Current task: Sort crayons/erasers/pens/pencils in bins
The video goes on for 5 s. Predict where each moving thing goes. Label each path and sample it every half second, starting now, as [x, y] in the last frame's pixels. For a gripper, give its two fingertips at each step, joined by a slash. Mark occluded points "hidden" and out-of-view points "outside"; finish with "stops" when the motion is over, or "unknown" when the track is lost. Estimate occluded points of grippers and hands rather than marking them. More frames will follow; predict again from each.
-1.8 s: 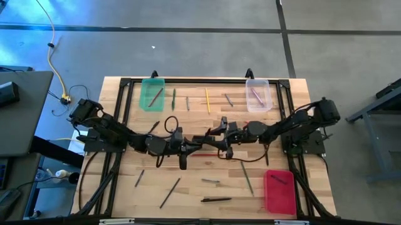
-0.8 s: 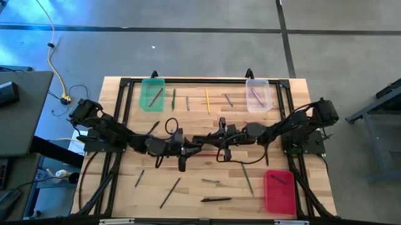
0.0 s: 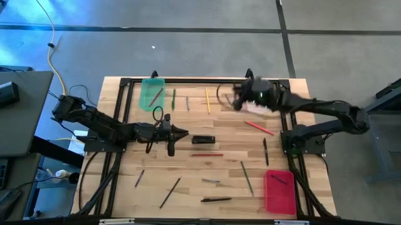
slim dark pen: hidden [246, 89] [248, 96] stops
robot's left gripper: [189, 132]/[189, 133] [188, 133]/[188, 133] [188, 137]/[188, 137] [188, 136]/[188, 136] [187, 135]/[187, 135] [187, 120]/[187, 120] [187, 116]/[187, 116] [187, 121]/[187, 121] [188, 125]/[188, 125] [188, 129]/[188, 129] [188, 131]/[188, 131]
robot's right gripper: [233, 88]/[234, 88] [251, 83]/[251, 83] [255, 93]/[255, 93] [257, 94]/[258, 94] [256, 94]/[259, 93] [252, 86]/[252, 86] [244, 95]/[244, 95] [247, 115]/[247, 115] [252, 126]/[254, 123] [252, 126]/[254, 124] [253, 127]/[253, 126]

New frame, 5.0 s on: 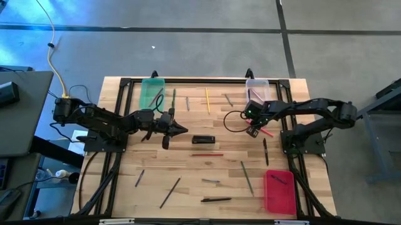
pink pencil: [259, 129] [247, 124] [234, 120] [222, 123] [210, 126] [211, 128] stops
robot's left gripper: [188, 131]/[188, 131] [188, 130]/[188, 130] [188, 130]/[188, 130] [192, 133]/[192, 134] [203, 134]/[203, 139] [213, 134]/[212, 140] [213, 133]/[212, 140] [214, 130]/[213, 136] [216, 130]/[216, 133] [216, 128]/[216, 132] [215, 129]/[214, 130]
robot's right gripper: [253, 127]/[253, 126] [249, 125]/[249, 124] [228, 118]/[228, 117] [211, 115]/[211, 115] [210, 123]/[210, 123] [211, 124]/[211, 124] [211, 127]/[211, 126] stops

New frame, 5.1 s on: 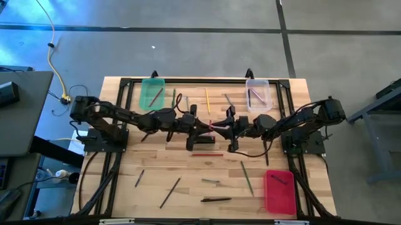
pink pencil: [210, 130] [185, 123] [167, 103] [159, 94] [157, 92] [156, 93] [152, 96] stops
robot's left gripper: [213, 128]/[213, 129] [189, 121]/[189, 121] [166, 103]/[166, 103] [158, 89]/[158, 89] [154, 94]/[154, 94] [155, 92]/[156, 93] [154, 87]/[155, 87] [160, 88]/[160, 88] [163, 107]/[163, 107] [165, 120]/[165, 120] [165, 123]/[165, 123]
robot's right gripper: [212, 129]/[212, 125] [209, 126]/[210, 119] [211, 119]/[211, 119] [211, 122]/[211, 122] [211, 122]/[211, 122] [211, 122]/[211, 122] [211, 122]/[211, 122] [211, 122]/[211, 122] [211, 122]/[211, 122] [213, 129]/[213, 129] [218, 155]/[218, 153]

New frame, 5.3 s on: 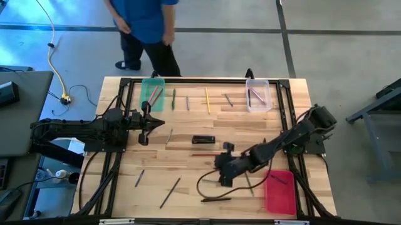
robot's right gripper: [214, 168]/[215, 162] [210, 184]/[211, 175] [214, 181]/[215, 176] [215, 183]/[216, 177] [219, 180]/[219, 178] [225, 181]/[225, 180] [249, 184]/[249, 183] [283, 190]/[283, 189] [280, 192]/[280, 191] [282, 189]/[285, 186] [255, 192]/[255, 191]

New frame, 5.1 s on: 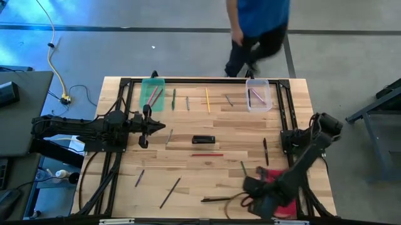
thick black pen: [216, 199] [216, 199] [216, 199] [216, 199] [216, 195] [215, 188] [214, 181] [227, 146] [249, 103] [255, 89] [254, 90]
robot's right gripper: [247, 190]/[247, 190] [227, 200]/[227, 197] [226, 203]/[225, 196] [228, 201]/[228, 194] [228, 194]/[228, 193] [226, 194]/[226, 193] [226, 183]/[226, 182] [236, 152]/[237, 152] [261, 110]/[261, 109] [265, 103]/[265, 102] [264, 101]/[265, 101]

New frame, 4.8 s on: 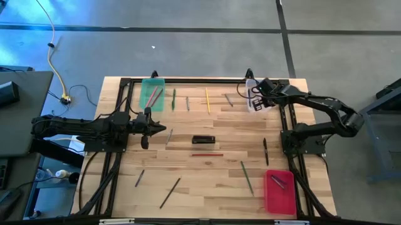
robot's left gripper: [166, 128]/[166, 128] [166, 128]/[166, 128] [166, 128]/[166, 128] [168, 135]/[168, 135] [166, 138]/[166, 138] [166, 166]/[166, 166] [168, 186]/[169, 189] [169, 189]/[172, 196] [168, 187]/[170, 193] [164, 187]/[164, 189] [164, 178]/[164, 178]
robot's right gripper: [266, 102]/[266, 102] [262, 102]/[262, 102] [260, 101]/[264, 100] [239, 98]/[240, 98] [230, 109]/[230, 109] [230, 111]/[230, 111] stops

